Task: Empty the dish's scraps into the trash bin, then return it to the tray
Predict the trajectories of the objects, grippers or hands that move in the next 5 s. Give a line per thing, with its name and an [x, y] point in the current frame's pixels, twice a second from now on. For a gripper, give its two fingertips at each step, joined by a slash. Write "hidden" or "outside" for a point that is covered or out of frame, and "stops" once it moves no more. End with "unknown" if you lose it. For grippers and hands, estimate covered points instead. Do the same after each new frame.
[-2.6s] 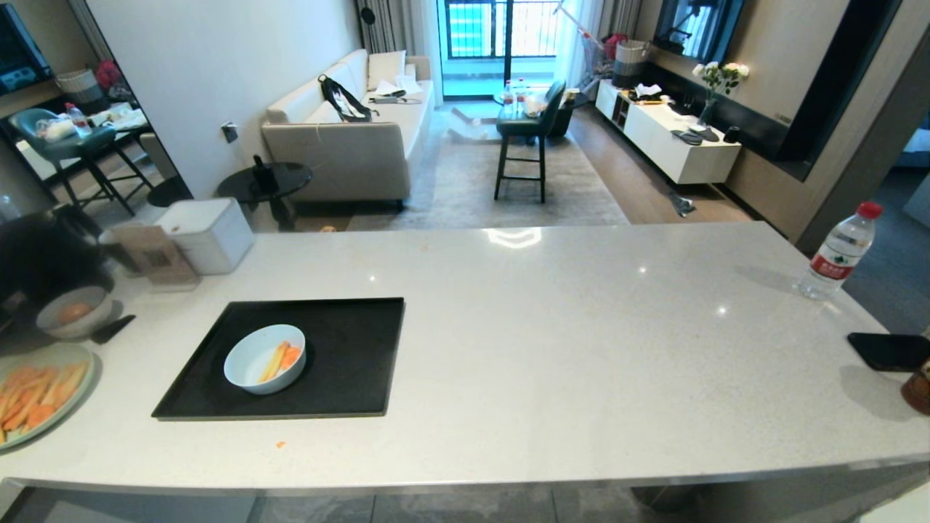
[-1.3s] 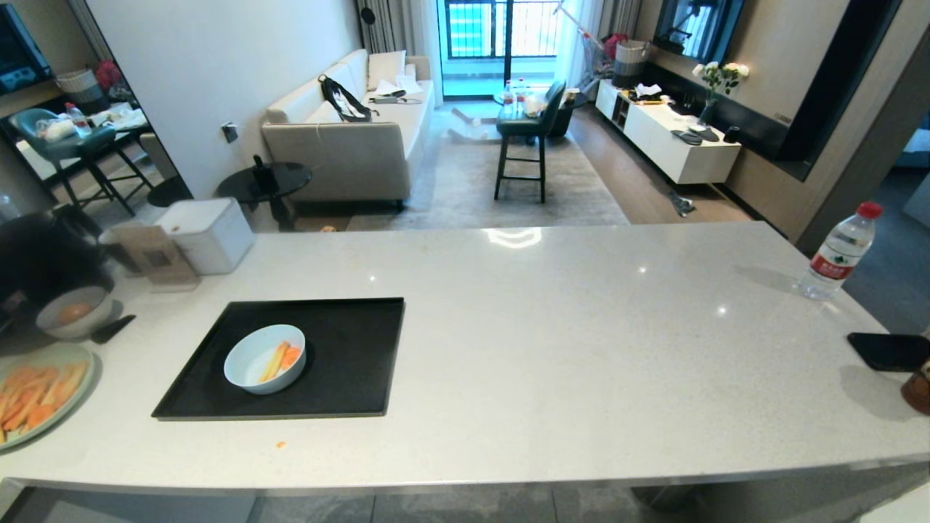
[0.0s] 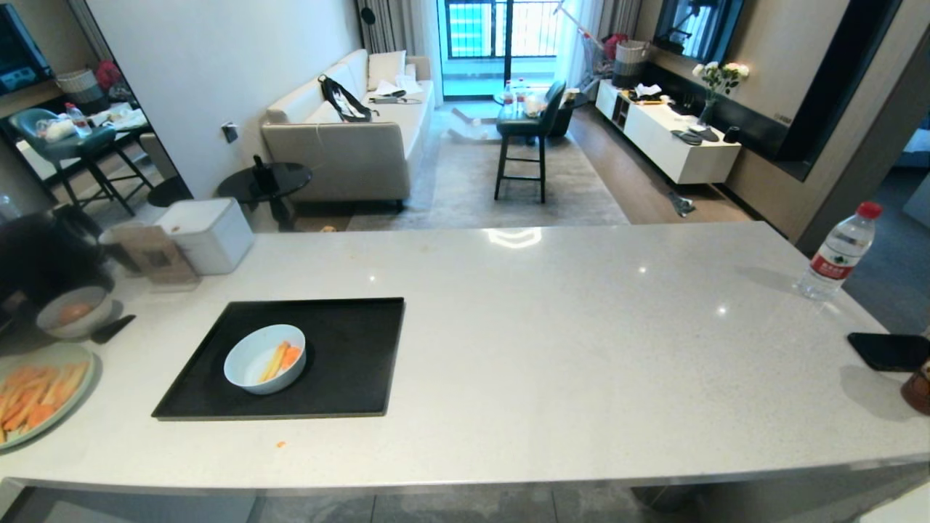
robot's left gripper: outside outside/[0, 361] [127, 313]/[130, 313] [152, 301]/[155, 301] [161, 320]/[210, 321] [165, 337]/[227, 342] [186, 345]/[249, 351] [201, 349]/[262, 356] [203, 354]/[262, 360] [223, 362]/[246, 364] [236, 367]/[240, 367]

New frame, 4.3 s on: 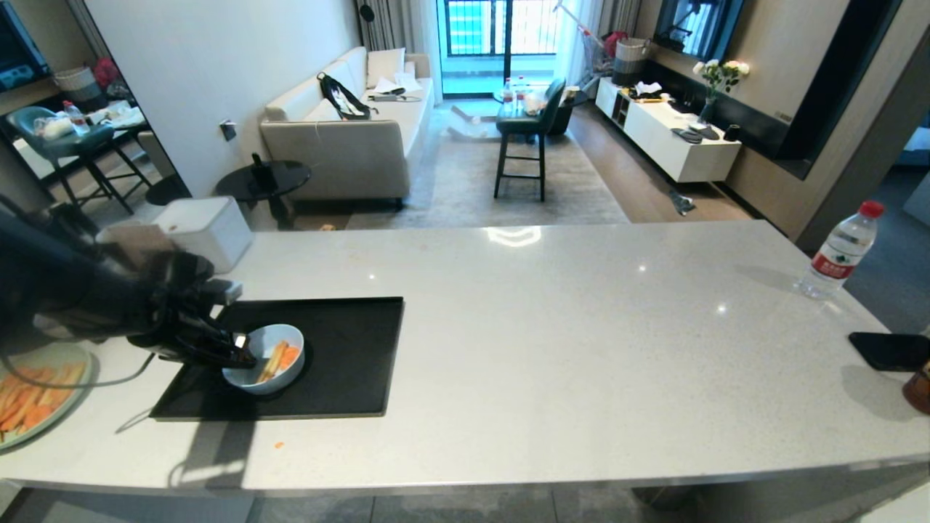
light blue bowl with food scraps: [264, 359] [259, 356] [257, 354] [244, 356] [206, 360] [132, 386] [113, 441] [145, 485] [164, 506] [150, 516] [137, 522]
robot's left gripper: [214, 358]/[252, 361] [235, 367]/[240, 367] [234, 362]/[239, 363] [218, 350]/[221, 350] [188, 358]/[191, 358] [95, 378]/[99, 377] [77, 451]/[81, 450] [118, 467]/[122, 467] [158, 503]/[161, 505] [118, 503]/[121, 505] [100, 514]/[104, 514]

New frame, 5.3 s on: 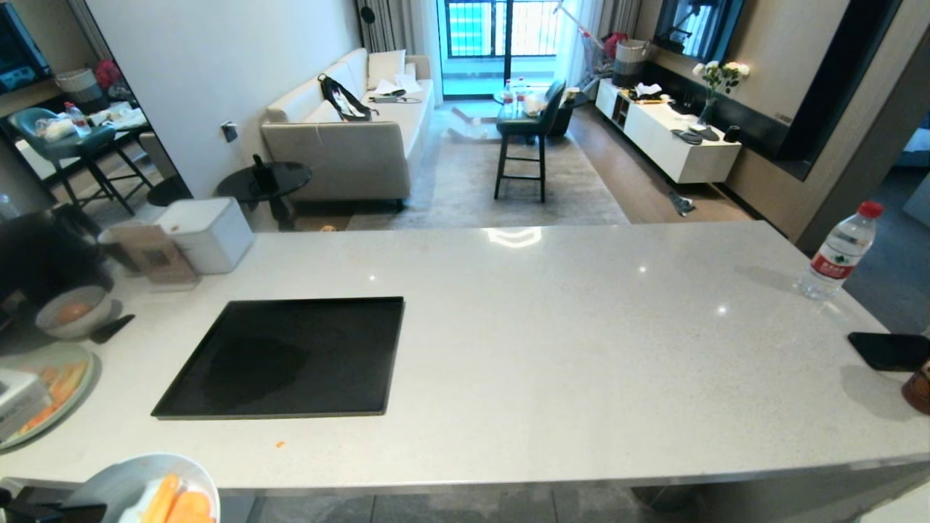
robot's left gripper: [98, 514]/[102, 515] [100, 507]/[104, 507] [103, 502]/[108, 502] [101, 512]/[105, 512] [101, 516]/[105, 516] [99, 516]/[103, 516] outside outside outside outside outside

